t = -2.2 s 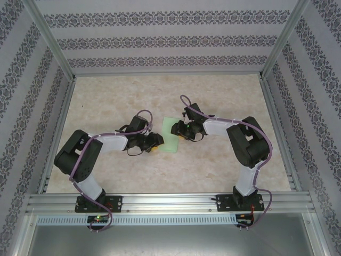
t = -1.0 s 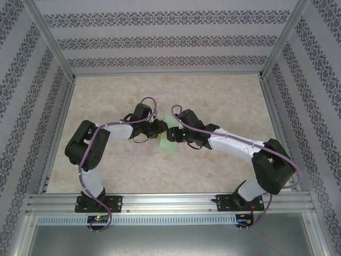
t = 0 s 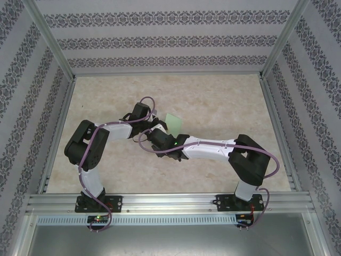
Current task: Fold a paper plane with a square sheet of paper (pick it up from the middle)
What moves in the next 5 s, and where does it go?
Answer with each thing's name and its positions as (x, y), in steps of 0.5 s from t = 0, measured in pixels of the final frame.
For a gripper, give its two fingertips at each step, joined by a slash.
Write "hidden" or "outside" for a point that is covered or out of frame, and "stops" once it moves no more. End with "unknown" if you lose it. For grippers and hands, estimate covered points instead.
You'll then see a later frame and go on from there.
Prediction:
light green folded paper: (170, 132) (170, 132) (170, 132) (170, 132) (170, 132) (170, 132) (170, 134) (170, 134) (170, 135) (166, 142) (166, 146)
robot's left gripper: (166, 132)/(168, 130) (166, 132)/(168, 130) (166, 132)/(168, 130) (166, 131)/(168, 130) (166, 131)/(168, 129) (166, 131)/(168, 129) (155, 131)/(162, 126) (147, 126)/(155, 121) (150, 129)/(157, 125) (149, 128)/(155, 124) (147, 131)/(153, 128)
robot's right gripper: (157, 148)/(166, 143) (159, 148)/(165, 144) (164, 145)/(164, 145) (157, 149)/(167, 143) (163, 146)/(168, 143) (167, 143)/(167, 143) (164, 147)/(164, 147) (165, 143)/(165, 143) (165, 143)/(165, 143) (164, 144)/(164, 144) (162, 152)/(162, 152)

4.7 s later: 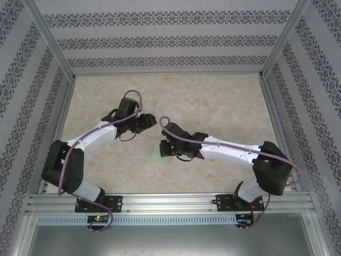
light green folded paper: (164, 147) (168, 146) (170, 146) (170, 146) (171, 146) (172, 145) (172, 145) (172, 145) (171, 145) stops
robot's left gripper: (148, 127)/(155, 123) (148, 137)/(152, 135) (157, 152)/(158, 152) (160, 156)/(160, 156) stops
robot's right gripper: (162, 150)/(162, 150) (163, 152)/(163, 152) (164, 153)/(164, 153) (164, 154)/(164, 154) (168, 152)/(168, 152) (175, 152)/(175, 152) (175, 150)/(175, 150) (175, 150)/(175, 150) (176, 149)/(176, 149) (176, 149)/(176, 149) (175, 146)/(175, 146)

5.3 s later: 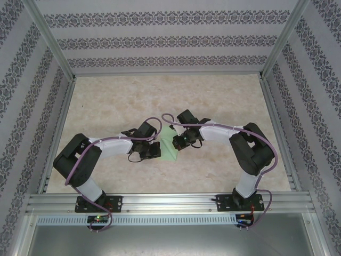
robot's left gripper: (159, 157)/(159, 157) (158, 157)/(159, 156) (158, 156)/(158, 156) (157, 156)/(158, 156) (157, 156)/(158, 156) (157, 155)/(158, 155) (160, 139)/(161, 138) (164, 139)/(165, 139) (164, 142)/(164, 142) (161, 145)/(161, 145) (161, 145)/(161, 145)
robot's right gripper: (175, 147)/(175, 147) (174, 146)/(174, 146) (174, 146)/(174, 146) (172, 145)/(172, 144) (172, 146)/(172, 145) (172, 146)/(172, 146) (172, 146)/(172, 146) (172, 146)/(172, 146) (172, 146)/(172, 146) (172, 146)/(172, 146) (169, 143)/(173, 141)

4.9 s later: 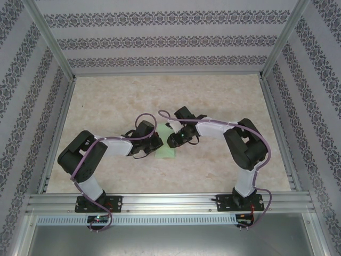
robot's right gripper: (169, 146)/(173, 144) (168, 138)/(169, 138) (165, 152)/(165, 152) (165, 152)/(165, 152) (167, 154)/(167, 154) (168, 155)/(168, 155) (169, 157)/(169, 157) (171, 159)/(172, 159) (174, 161)/(174, 161) (168, 151)/(169, 151) (171, 156)/(172, 157)

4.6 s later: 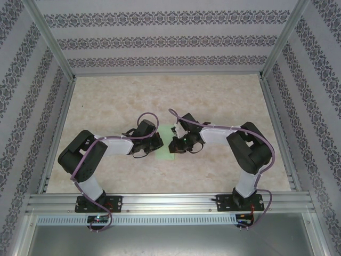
robot's left gripper: (161, 145)/(161, 145) (161, 145)/(161, 145) (161, 145)/(161, 145) (161, 145)/(161, 145) (163, 143)/(163, 143) (166, 150)/(166, 150) (165, 151)/(165, 151) (164, 149)/(164, 149) (160, 145)/(160, 145) (157, 141)/(158, 141) (150, 135)/(151, 135)

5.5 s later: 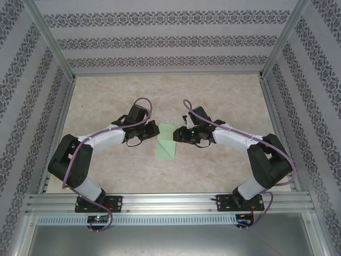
light green folded paper: (166, 141) (166, 141) (166, 142) (166, 142) (166, 142) (167, 140) hidden hidden (179, 142) (174, 143) (174, 143)
robot's left gripper: (158, 133)/(158, 133) (162, 140)/(162, 140) (162, 142)/(162, 142) (161, 144)/(162, 144) (161, 144)/(162, 144) (160, 143)/(161, 143) (147, 128)/(149, 127) (132, 129)/(135, 128) (118, 131)/(122, 129) (144, 136)/(148, 134) (156, 145)/(164, 141)
robot's right gripper: (173, 140)/(180, 141) (171, 145)/(178, 146) (170, 146)/(176, 148) (168, 146)/(174, 148) (167, 147)/(172, 149) (170, 148)/(170, 148) (187, 129)/(187, 129) (194, 139)/(194, 139) (162, 153)/(169, 149) (184, 136)/(191, 137) (178, 135)/(184, 137)

